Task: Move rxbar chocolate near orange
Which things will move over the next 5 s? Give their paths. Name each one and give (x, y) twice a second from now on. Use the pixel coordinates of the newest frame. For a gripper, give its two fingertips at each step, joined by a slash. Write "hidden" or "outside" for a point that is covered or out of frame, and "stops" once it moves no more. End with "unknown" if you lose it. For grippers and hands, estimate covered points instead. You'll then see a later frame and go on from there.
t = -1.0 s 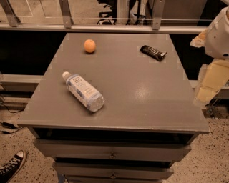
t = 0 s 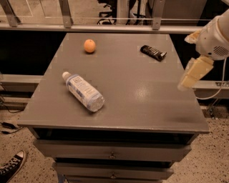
black rxbar chocolate bar: (153, 53) (153, 53) (153, 53) (153, 53) (153, 53) (153, 53) (153, 53) (152, 52) (151, 51) (147, 47) (144, 45)
robot gripper with yellow fingers: (181, 88)/(186, 39) (173, 74)/(184, 35) (166, 61)/(183, 31) (160, 57)/(179, 31) (154, 60)/(174, 37) (151, 62)/(170, 43) (151, 59)/(166, 45) (152, 56)/(159, 48) (151, 53)/(155, 49) (150, 46)/(153, 42) (148, 43)/(151, 39)

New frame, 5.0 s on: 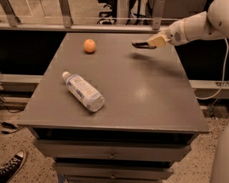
black rxbar chocolate bar: (144, 45) (133, 44) (120, 44) (111, 46) (107, 50) stops
orange: (90, 46) (90, 46) (90, 46) (90, 46) (90, 46) (88, 45) (87, 43) (86, 41) (86, 42) (86, 43) (81, 44)
robot gripper with yellow fingers: (148, 43)/(151, 39) (137, 41)/(139, 38) (124, 42)/(126, 38) (114, 44)/(116, 40) (110, 48)/(112, 44) (109, 51)/(111, 47) (108, 53)/(110, 48) (108, 54)/(111, 48) (106, 58)/(113, 45) (104, 62)/(118, 37) (106, 59)/(121, 34)

